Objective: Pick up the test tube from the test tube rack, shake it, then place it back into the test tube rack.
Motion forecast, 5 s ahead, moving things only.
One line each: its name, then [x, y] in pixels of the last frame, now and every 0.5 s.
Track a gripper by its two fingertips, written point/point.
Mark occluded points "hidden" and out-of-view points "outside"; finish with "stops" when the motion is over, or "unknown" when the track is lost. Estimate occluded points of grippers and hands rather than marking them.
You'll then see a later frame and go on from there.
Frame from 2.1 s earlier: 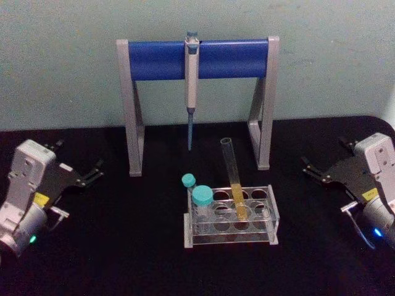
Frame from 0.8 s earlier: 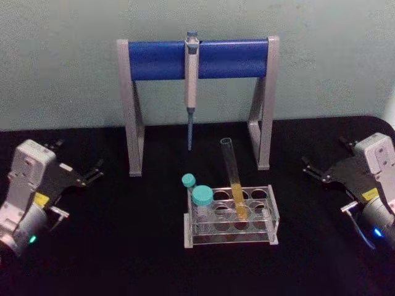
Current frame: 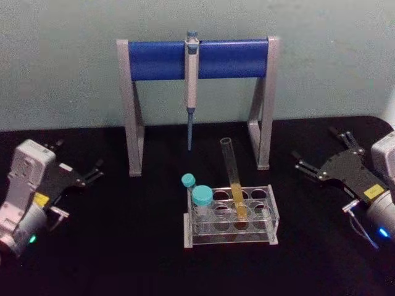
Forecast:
glass test tube with yellow liquid: [234, 178] [234, 178] [234, 178] [234, 178] [234, 178] [234, 178] [235, 178] [236, 177] [238, 176] [238, 175] [239, 167]
robot's right gripper: [296, 152]/[331, 129] [264, 165]/[295, 135] [241, 170]/[268, 141] [227, 170]/[252, 142] [220, 168]/[244, 142] [219, 168]/[243, 143] [219, 169]/[243, 143] [223, 163]/[238, 146] [229, 158]/[235, 152] [229, 158]/[235, 152] [231, 152]/[237, 145]

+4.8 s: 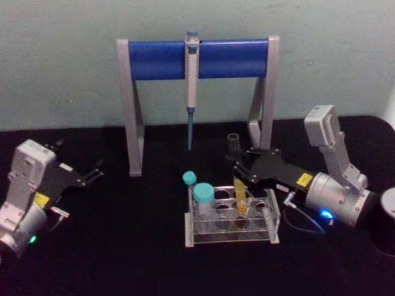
glass test tube with yellow liquid: [238, 173] [242, 158] [248, 143] [243, 136] [254, 149] [281, 149] [270, 126] [241, 146] [267, 147] [282, 140] [256, 133]
robot's right gripper: [229, 156]/[235, 150] [235, 141]/[241, 135] [250, 120]/[256, 113] [239, 118]/[246, 111] [234, 138]/[240, 130] [273, 134]/[280, 126] [267, 108]/[275, 101] [240, 121]/[246, 114] [265, 145]/[270, 137] [280, 120]/[287, 114] [254, 112]/[261, 106]

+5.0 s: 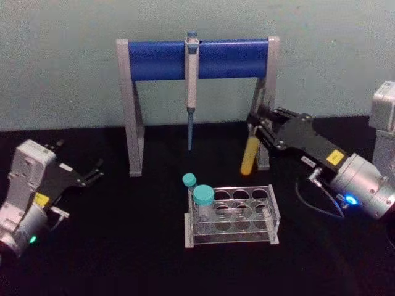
glass test tube with yellow liquid: [256, 133] [249, 154] [283, 152] [269, 132] [258, 146] [261, 153] [270, 149] [258, 150] [252, 155] [247, 159] [243, 163]
robot's right gripper: [254, 112]/[261, 106] [246, 135]/[251, 128] [277, 135]/[283, 127] [262, 115]/[270, 108] [238, 124]/[244, 116] [259, 141]/[264, 133] [267, 128]/[274, 121] [253, 134]/[258, 126] [247, 138]/[253, 131] [242, 140]/[247, 133] [237, 145]/[243, 139]

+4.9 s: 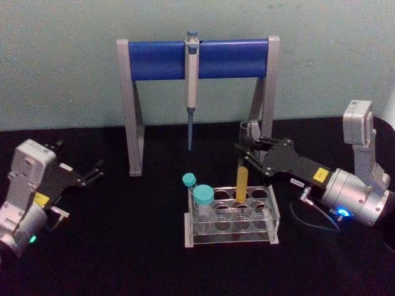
glass test tube with yellow liquid: [243, 162] [241, 168] [239, 172] [239, 176] [238, 179] [238, 179] [234, 179] stops
robot's right gripper: [238, 144]/[244, 137] [235, 151]/[241, 144] [233, 155]/[238, 149] [231, 160]/[237, 153] [230, 163]/[236, 157] [230, 163]/[236, 157] [226, 167]/[238, 152] [222, 173]/[243, 147] [228, 161]/[251, 134] [268, 121]/[304, 105] [278, 152]/[314, 140]

